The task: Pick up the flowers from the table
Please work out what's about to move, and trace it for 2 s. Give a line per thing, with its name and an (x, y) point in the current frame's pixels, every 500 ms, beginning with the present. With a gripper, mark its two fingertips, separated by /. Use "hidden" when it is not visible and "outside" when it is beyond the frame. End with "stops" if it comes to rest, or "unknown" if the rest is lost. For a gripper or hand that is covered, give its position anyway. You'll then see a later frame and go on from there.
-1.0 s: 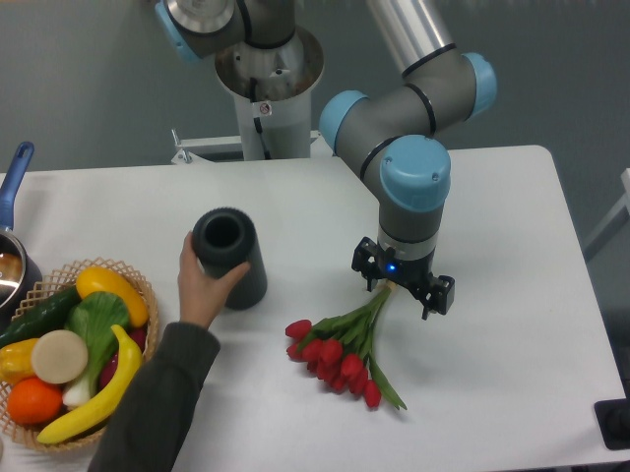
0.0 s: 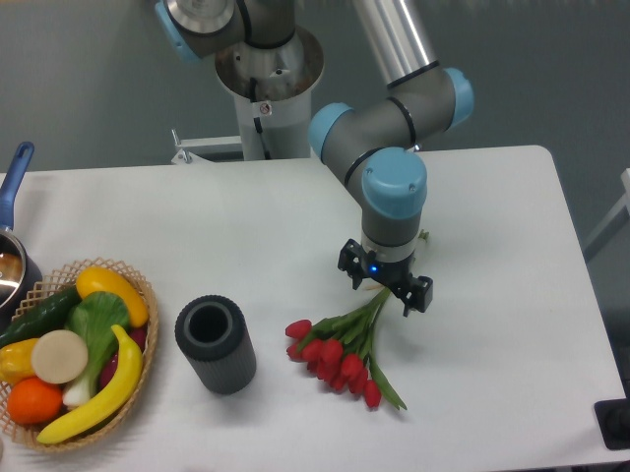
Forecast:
robot gripper: (355, 287)/(407, 315) (349, 298)/(395, 326) (356, 301)/(391, 323) (366, 303)/(388, 316) (373, 305)/(386, 312)

